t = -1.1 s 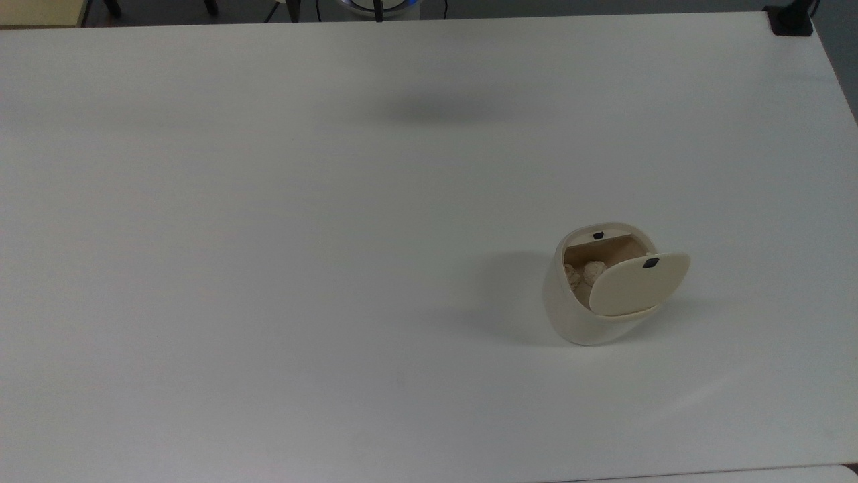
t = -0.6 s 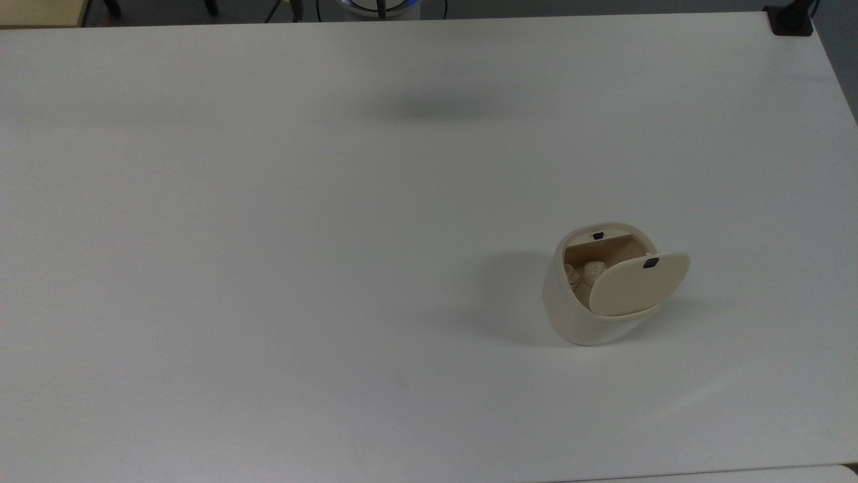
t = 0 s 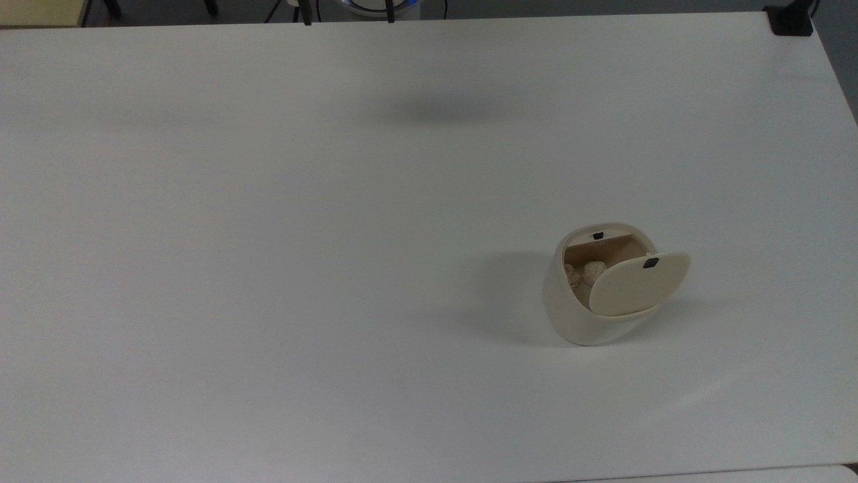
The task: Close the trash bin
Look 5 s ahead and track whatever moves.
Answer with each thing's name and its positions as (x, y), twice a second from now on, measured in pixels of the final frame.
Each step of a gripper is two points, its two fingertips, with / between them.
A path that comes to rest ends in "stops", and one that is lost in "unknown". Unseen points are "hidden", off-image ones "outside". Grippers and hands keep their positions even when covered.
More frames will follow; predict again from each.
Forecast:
cream trash bin lid: (638, 283) (638, 283) (638, 283) (638, 283) (638, 283) (638, 283) (634, 279) (625, 271) (618, 267) (614, 265) (613, 263)
gripper: (310, 23)/(386, 20) (401, 59)/(468, 66) (577, 182)/(580, 182) (658, 245)/(659, 246) (670, 273)/(671, 273) (677, 275)/(677, 275) (668, 271)/(669, 271) (626, 261)/(627, 261) (611, 259)/(611, 259) stops

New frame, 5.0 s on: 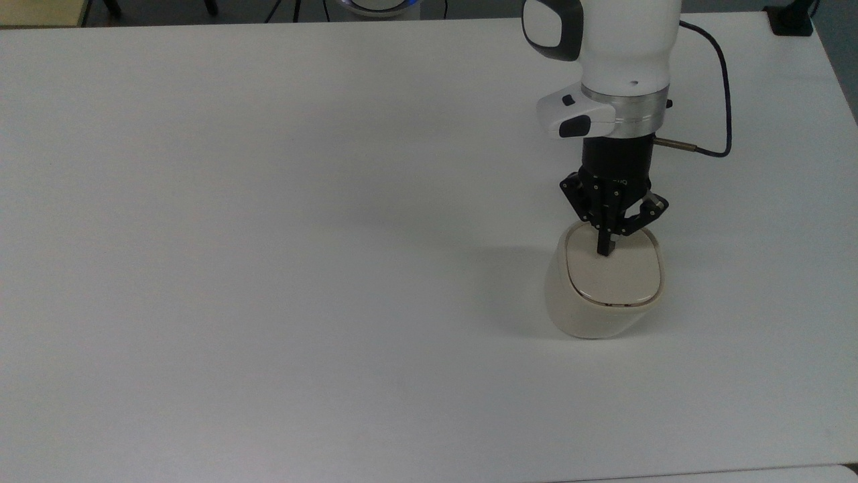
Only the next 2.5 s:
gripper: (607, 254)/(608, 254) (588, 211)/(588, 212) (506, 110)/(507, 111) (366, 5)/(374, 7) outside (277, 3)/(356, 4)

